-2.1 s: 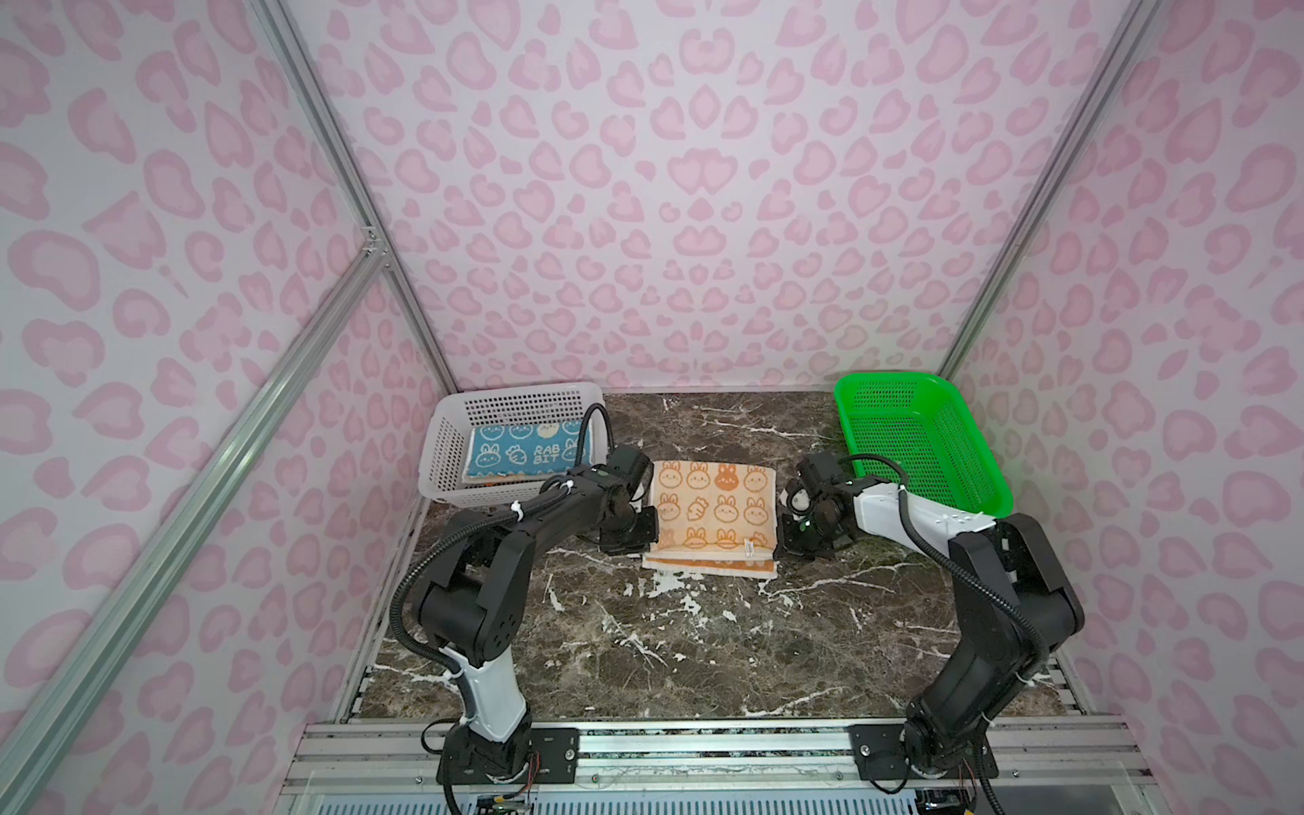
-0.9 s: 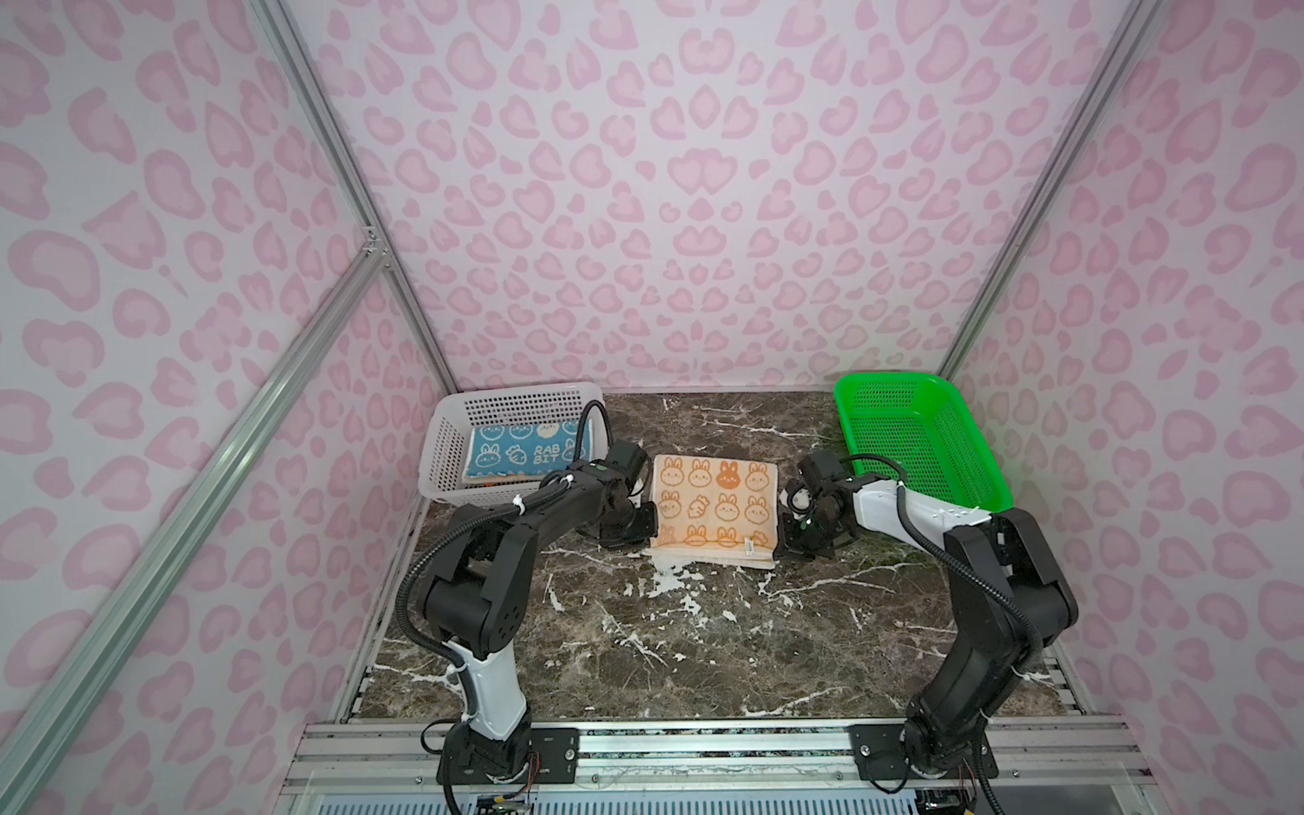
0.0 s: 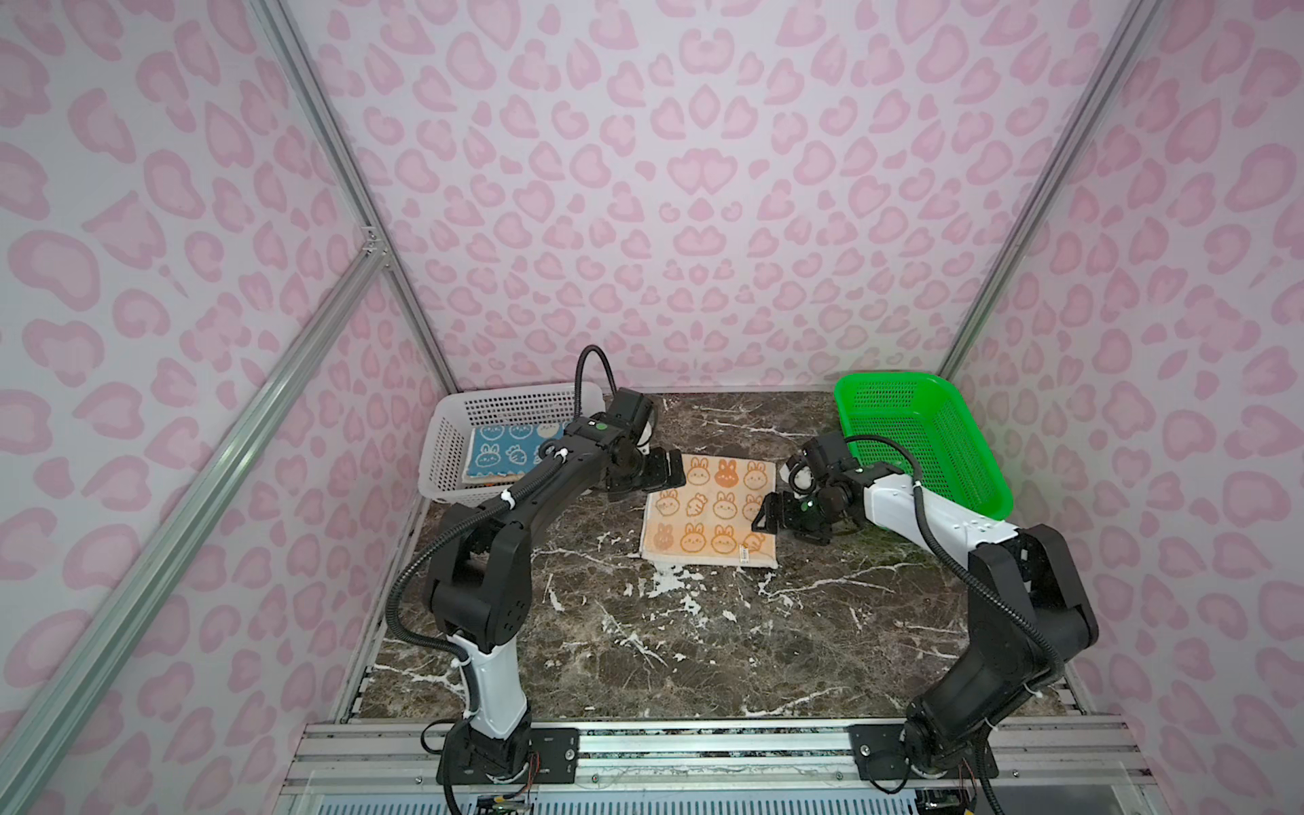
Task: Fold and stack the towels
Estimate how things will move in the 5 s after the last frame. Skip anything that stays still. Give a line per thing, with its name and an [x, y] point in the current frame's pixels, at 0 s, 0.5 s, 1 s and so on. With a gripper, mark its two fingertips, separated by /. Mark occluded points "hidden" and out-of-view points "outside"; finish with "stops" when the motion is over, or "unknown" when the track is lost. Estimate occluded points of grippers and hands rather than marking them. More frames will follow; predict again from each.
robot's left gripper: [640, 492]/[686, 482] [657, 530]/[700, 516] [670, 554]/[715, 544] [664, 471]/[709, 460] [672, 475]/[713, 462] [660, 483]/[700, 472] [650, 456]/[694, 450] [645, 470]/[689, 466] [644, 471]/[688, 470] [647, 469]/[677, 470] [651, 475]/[667, 476]
robot's right gripper: [752, 528]/[786, 537] [727, 536]/[762, 551] [749, 552]/[786, 565] [769, 475]/[808, 488] [743, 450]/[774, 469] [738, 455]/[768, 473] [756, 462]/[790, 469] [755, 471]/[776, 472] [763, 472]/[765, 472] stops

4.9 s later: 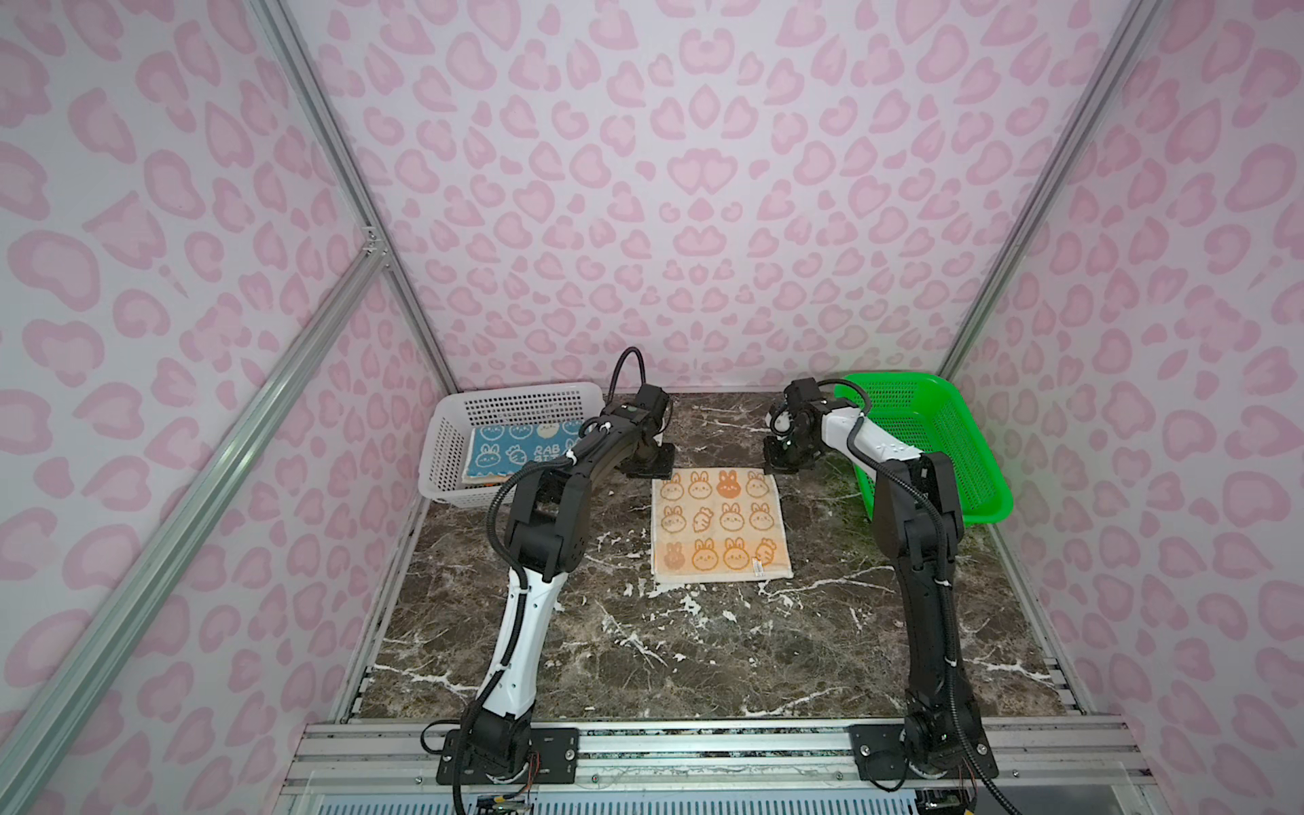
robot's left gripper: [648, 475]/[669, 476] [655, 472]/[665, 472] [661, 471]/[662, 471] [658, 464]/[659, 464] [652, 465]/[653, 465] [660, 525]/[661, 525] [661, 544]/[662, 544] [650, 511]/[651, 511] [648, 534]/[649, 534] [640, 539]/[665, 539] [665, 525]/[696, 519]
robot's right gripper: [766, 472]/[768, 472] [766, 472]/[767, 472] [768, 472]/[769, 472] [772, 467]/[774, 467] [774, 477]/[775, 477] [784, 528]/[786, 528] [776, 561]/[777, 561] [777, 527]/[778, 528] [777, 557]/[778, 558] [769, 558]/[780, 559] [738, 548]/[777, 555]

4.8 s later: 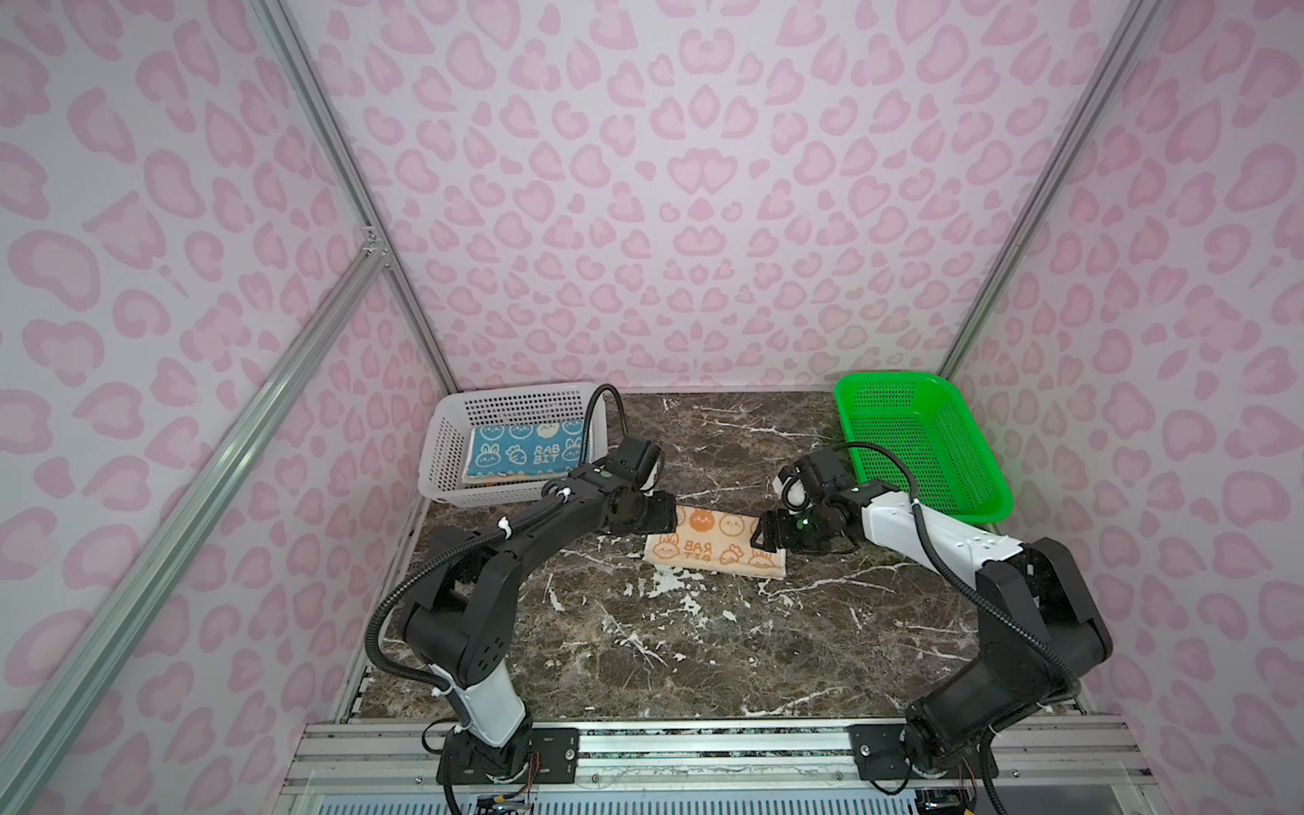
orange bunny-print towel: [715, 542] [715, 544] [720, 540] [723, 536] [723, 536] [723, 536] [723, 538] [723, 541] [723, 543] [691, 529] [630, 465]
robot's left gripper: [645, 525]/[678, 523] [668, 551]/[698, 542] [657, 549]/[690, 544] [626, 511]/[674, 516] [637, 519]/[683, 526] [653, 532]/[696, 536] [659, 532]/[687, 535] [697, 533]/[701, 533] [686, 535]/[689, 535] [650, 501]/[653, 501] [601, 431]/[604, 431]
robot's right gripper: [751, 543]/[785, 546] [731, 560]/[769, 570] [740, 547]/[781, 554] [756, 543]/[800, 545] [760, 551]/[804, 553] [758, 550]/[801, 553] [753, 547]/[795, 550] [746, 544]/[788, 546] [747, 544]/[790, 546] [747, 534]/[790, 537] [699, 481]/[740, 477]

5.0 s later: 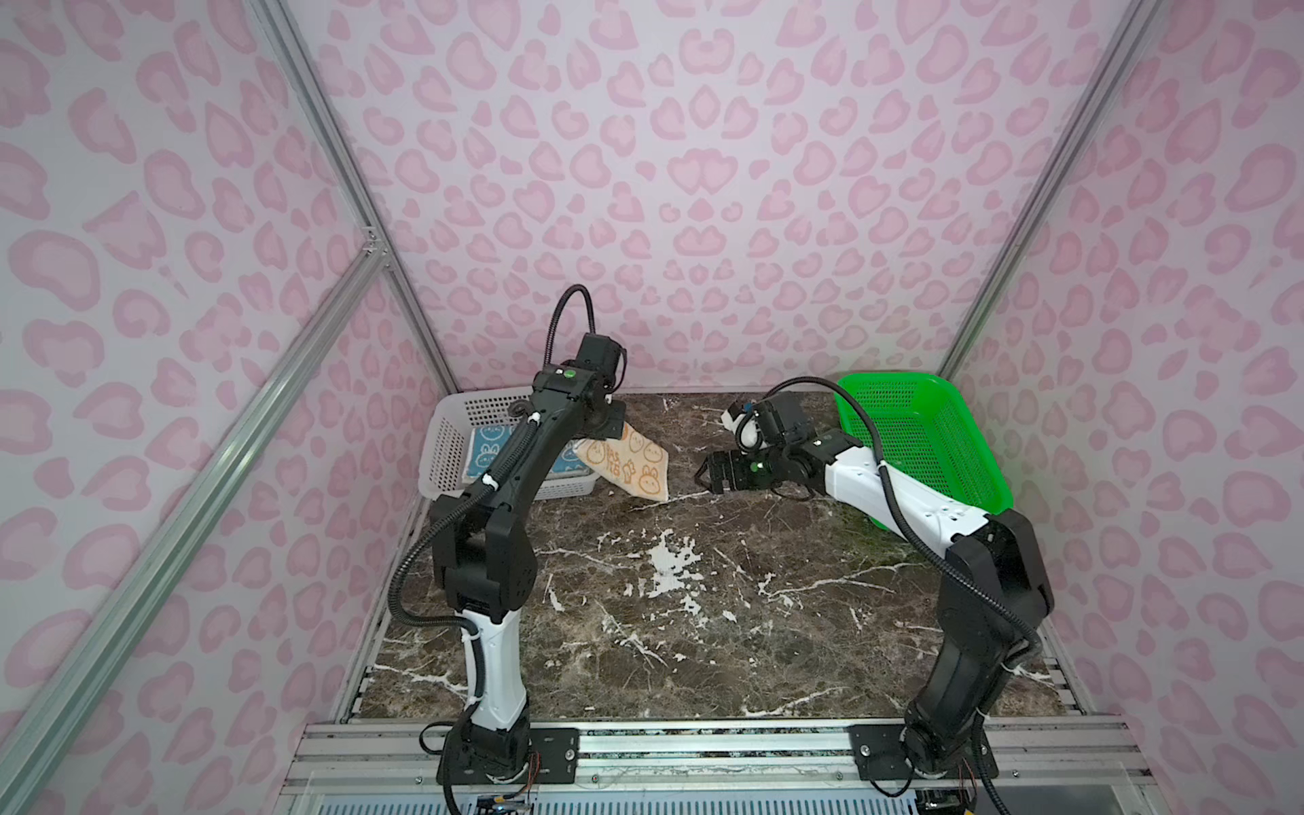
orange bunny-print towel: [626, 460] [579, 428] [560, 434] [549, 439] [542, 444] [536, 448] stops
green plastic basket: [919, 446] [919, 446] [919, 446] [919, 446] [919, 446] [919, 446] [919, 446] [919, 446] [919, 446] [918, 447] [892, 445]
robot's left gripper: [597, 427]/[600, 428] [533, 415]/[536, 415] [517, 435]/[520, 435] [502, 433]/[505, 433] [492, 425]/[495, 425] [491, 438]/[493, 438] [470, 435]/[500, 439] [481, 416]/[530, 412] [540, 450]/[582, 438] [536, 422]/[581, 411] [612, 424]/[663, 430]
robot's right gripper: [696, 478]/[736, 474] [655, 453]/[694, 447] [632, 452]/[671, 447] [633, 460]/[672, 456] [634, 460]/[673, 456] [635, 463]/[674, 460] [634, 463]/[673, 459] [638, 459]/[677, 456] [677, 458]/[716, 458] [754, 430]/[798, 435] [838, 466]/[879, 477]

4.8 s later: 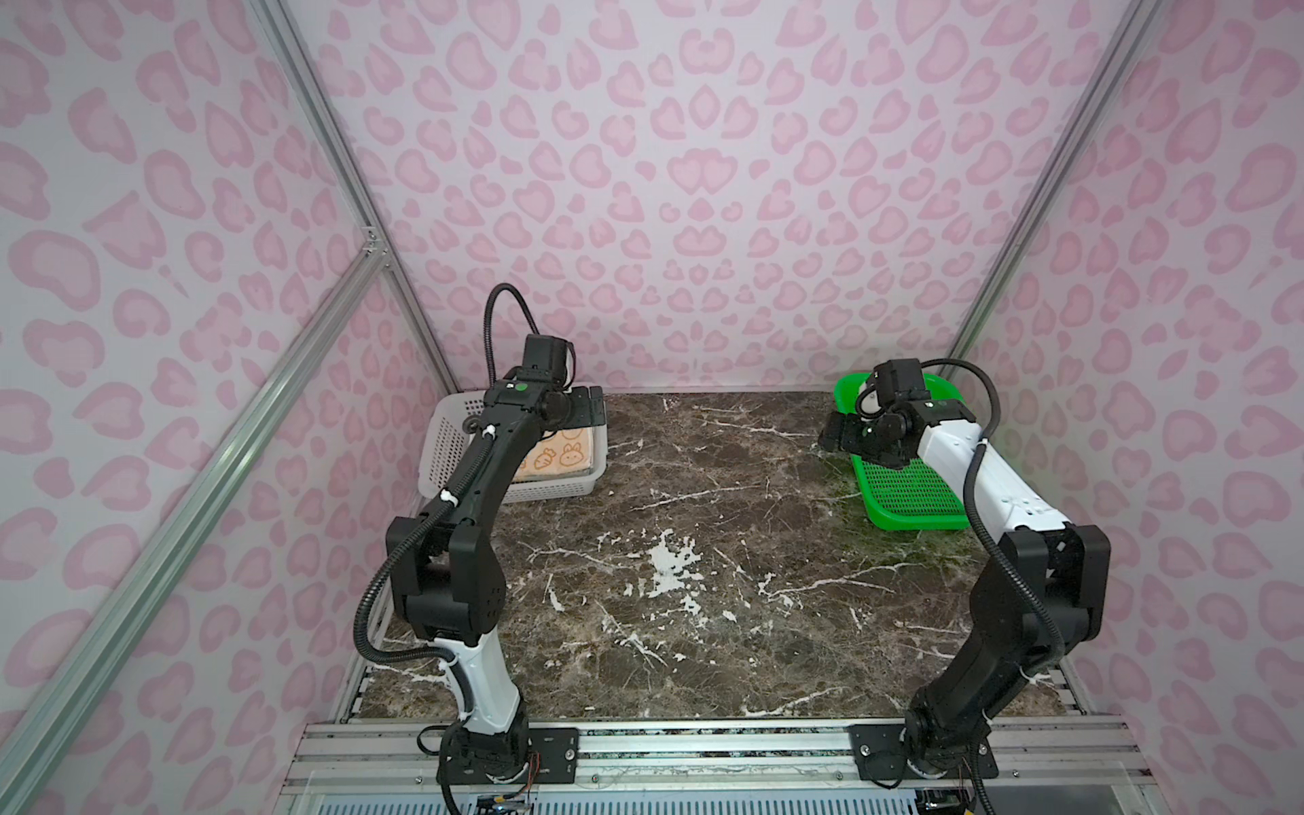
green plastic basket: [917, 448] [863, 442] [810, 436] [750, 436] [722, 441] stops
robot's left gripper: [553, 415]/[602, 409] [654, 441]/[703, 457] [629, 443]/[680, 460] [579, 472]/[632, 478] [569, 482]/[622, 485] [561, 481]/[615, 483] [493, 500]/[548, 491] [479, 517]/[530, 502] [496, 505]/[545, 498] stops
robot's right gripper: [819, 441]/[866, 454] [843, 478]/[865, 483] [774, 462]/[779, 462] [680, 468]/[685, 469] [652, 464]/[660, 466] [690, 421]/[740, 429] [910, 504]/[963, 535] [903, 514]/[957, 536] [862, 502]/[914, 507] stops

